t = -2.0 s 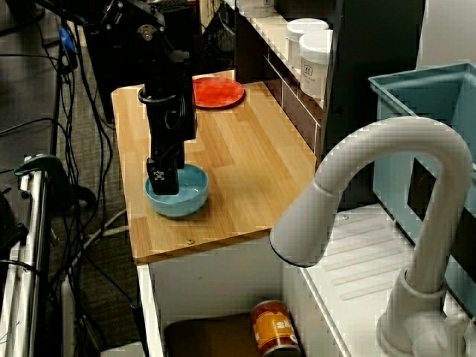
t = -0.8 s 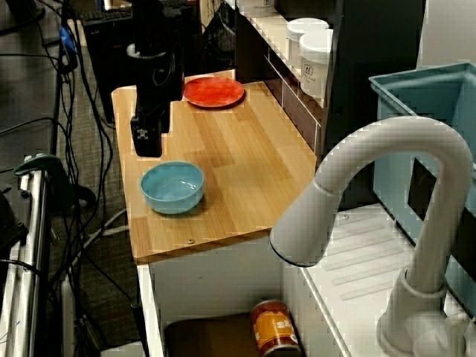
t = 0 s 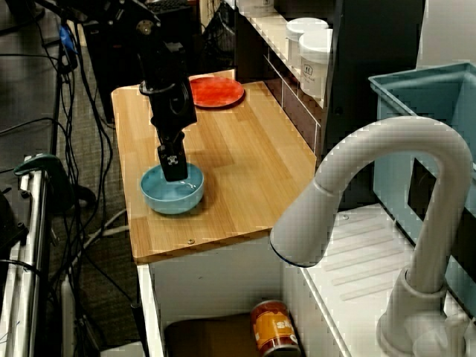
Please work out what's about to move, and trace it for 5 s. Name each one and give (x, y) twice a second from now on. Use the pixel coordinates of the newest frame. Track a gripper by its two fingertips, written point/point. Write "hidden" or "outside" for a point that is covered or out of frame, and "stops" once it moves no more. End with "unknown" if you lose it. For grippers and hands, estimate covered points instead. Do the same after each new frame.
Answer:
blue bowl: (173, 187) (171, 186) (162, 182) (157, 161) (160, 138) (160, 118) (152, 103) (144, 99) (148, 103) stops
black robot gripper: (177, 180)/(176, 177) (172, 181)/(171, 178) (163, 174)/(163, 171) (156, 153)/(156, 150) (158, 133)/(158, 130) (158, 114)/(158, 112) (151, 99)/(151, 97) (144, 94)/(144, 92) (150, 95)/(150, 93) (143, 89)/(143, 87) (134, 75)/(134, 73)

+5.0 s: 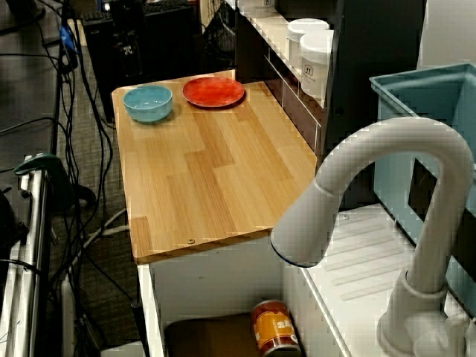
blue bowl: (148, 103) (148, 103) (148, 105) (148, 120) (153, 140) (158, 160) (160, 173) (160, 175) (161, 176) (163, 178) (166, 179)
black robot gripper: (134, 75)/(134, 73) (139, 82)/(139, 80) (142, 92)/(142, 90) (146, 109)/(146, 107) (155, 124)/(155, 122) (165, 139)/(165, 136) (163, 144)/(163, 141) (143, 137)/(143, 134) (129, 144)/(129, 141) (123, 171)/(123, 168) (117, 199)/(118, 196)

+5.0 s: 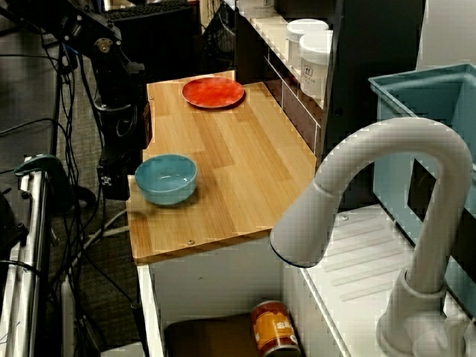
blue bowl: (166, 179) (188, 179) (210, 179) (221, 178) (222, 178) (222, 178) (222, 178) (220, 177) (213, 172) (200, 162) (187, 144)
black robot gripper: (117, 199)/(118, 196) (144, 200)/(144, 197) (171, 201)/(171, 198) (176, 188)/(176, 185) (175, 165)/(175, 162) (190, 148)/(190, 145) (219, 164)/(219, 161) (222, 164)/(221, 161) (210, 157)/(209, 155) (197, 143)/(197, 140) (184, 120)/(184, 117)

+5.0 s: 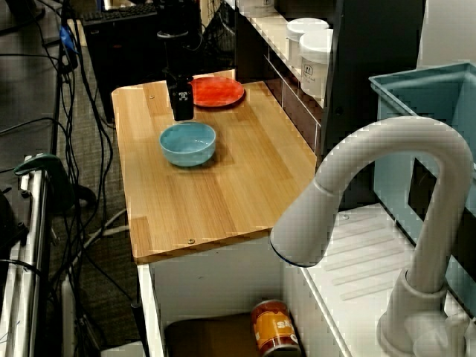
blue bowl: (187, 144) (187, 144) (187, 144) (187, 144) (187, 144) (184, 143) (167, 134) (151, 125) stops
black robot gripper: (184, 120)/(184, 117) (176, 116)/(176, 113) (167, 115)/(167, 112) (169, 120)/(169, 118) (175, 128)/(175, 125) (176, 131)/(176, 128) (159, 119)/(159, 116) (142, 107)/(142, 104) (141, 95)/(141, 92) (135, 93)/(135, 91) (127, 107)/(127, 105)

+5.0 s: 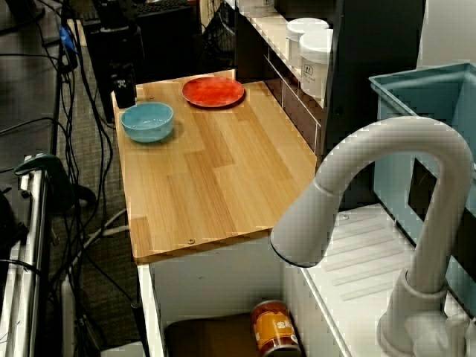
blue bowl: (147, 123) (152, 131) (155, 154) (156, 167) (156, 180) (156, 185) (156, 185) (156, 185) (157, 186) (160, 187) (170, 190)
black robot gripper: (127, 107)/(127, 105) (146, 118)/(146, 115) (156, 136)/(156, 133) (160, 145)/(160, 142) (164, 153)/(164, 151) (155, 157)/(155, 154) (135, 162)/(136, 159) (115, 176)/(116, 173) (108, 188)/(108, 185) (111, 201)/(111, 198) (128, 212)/(129, 209)

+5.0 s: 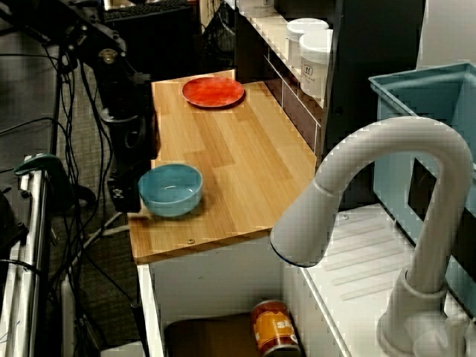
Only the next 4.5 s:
blue bowl: (170, 190) (202, 187) (215, 184) (227, 180) (229, 179) (229, 179) (229, 179) (226, 178) (210, 173) (193, 161)
black robot gripper: (128, 212)/(129, 209) (162, 206)/(162, 203) (175, 194)/(175, 192) (188, 183)/(188, 180) (202, 165)/(202, 162) (217, 167)/(217, 164) (225, 178)/(225, 175) (218, 177)/(218, 174) (199, 171)/(199, 168) (193, 153)/(193, 150)

